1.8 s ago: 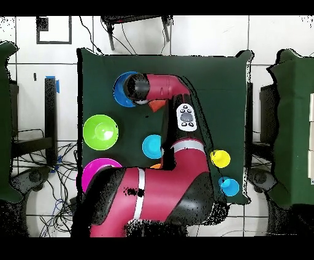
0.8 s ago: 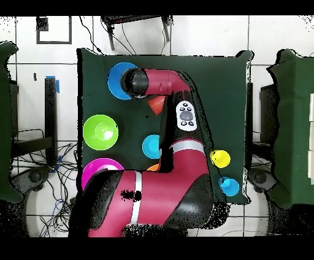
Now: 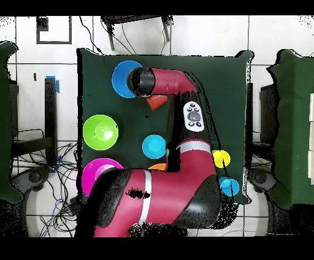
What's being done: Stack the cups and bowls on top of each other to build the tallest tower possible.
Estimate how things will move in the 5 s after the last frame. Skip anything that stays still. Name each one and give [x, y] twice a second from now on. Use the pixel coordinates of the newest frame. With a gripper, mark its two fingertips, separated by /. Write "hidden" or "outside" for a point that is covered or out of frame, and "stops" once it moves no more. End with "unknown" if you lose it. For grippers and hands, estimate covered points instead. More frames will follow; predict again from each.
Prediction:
large blue bowl: [130, 79] [153, 72] [162, 70] [166, 70] [166, 70] [166, 70] [164, 71] [162, 72] stops
gripper: [145, 80]/[146, 80] [167, 74]/[168, 74] [178, 72]/[179, 72] [178, 70]/[181, 70] [176, 72]/[184, 73] [176, 72]/[184, 73] [169, 80]/[178, 80] [160, 88]/[170, 87] [147, 95]/[156, 93] [149, 96]/[159, 94] [151, 96]/[161, 94]

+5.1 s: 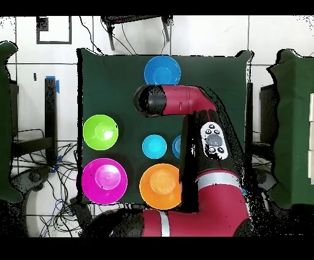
gripper: [151, 95]/[161, 94] [153, 98]/[162, 96] [150, 104]/[159, 102] [149, 104]/[158, 102] [151, 94]/[161, 92] [160, 89]/[169, 88] [164, 93]/[173, 93] [162, 94]/[171, 93] [159, 93]/[168, 93] [160, 90]/[169, 90] [161, 87]/[171, 86]

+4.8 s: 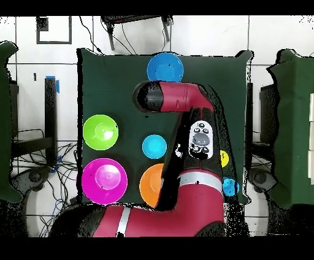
gripper: [160, 89]/[170, 88] [157, 89]/[167, 87] [146, 90]/[156, 88] [149, 92]/[159, 91] [160, 93]/[169, 93] [158, 94]/[168, 94] [154, 95]/[163, 94] [153, 96]/[162, 96] [153, 98]/[162, 97] [154, 97]/[163, 97] [155, 93]/[164, 93]

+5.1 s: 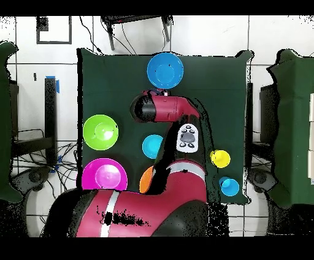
red cup: [159, 101] hidden hidden hidden hidden [163, 119] [165, 123] [165, 125] hidden [164, 120] [164, 120]
gripper: [156, 92]/[165, 92] [158, 92]/[166, 92] [157, 96]/[166, 96] [161, 97]/[161, 97] [161, 98]/[161, 98] [156, 98]/[165, 98] [156, 98]/[165, 98] [155, 104]/[164, 104] [152, 114]/[162, 114] [150, 137]/[159, 138] [153, 144]/[162, 144]

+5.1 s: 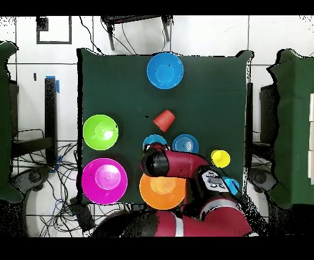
turquoise cup: [155, 147] [160, 153] [160, 152] [159, 152] [156, 152] [152, 154] [150, 156] stops
gripper: [154, 145]/[163, 145] [155, 151]/[163, 151] [154, 150]/[163, 150] [154, 151]/[162, 151] [152, 153]/[161, 153] [147, 154]/[156, 154] [147, 154]/[155, 154] [144, 157]/[153, 158] [141, 157]/[150, 158] [138, 156]/[147, 157] [134, 159]/[143, 159]

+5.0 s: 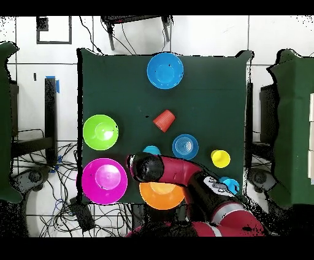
gripper: [134, 159]/[143, 159] [132, 157]/[142, 157] [130, 154]/[140, 154] [121, 137]/[131, 137] [119, 126]/[129, 126] [123, 102]/[133, 102] [124, 105]/[134, 104] [116, 106]/[125, 105] [119, 102]/[129, 101] [125, 96]/[135, 95] [133, 93]/[143, 93]

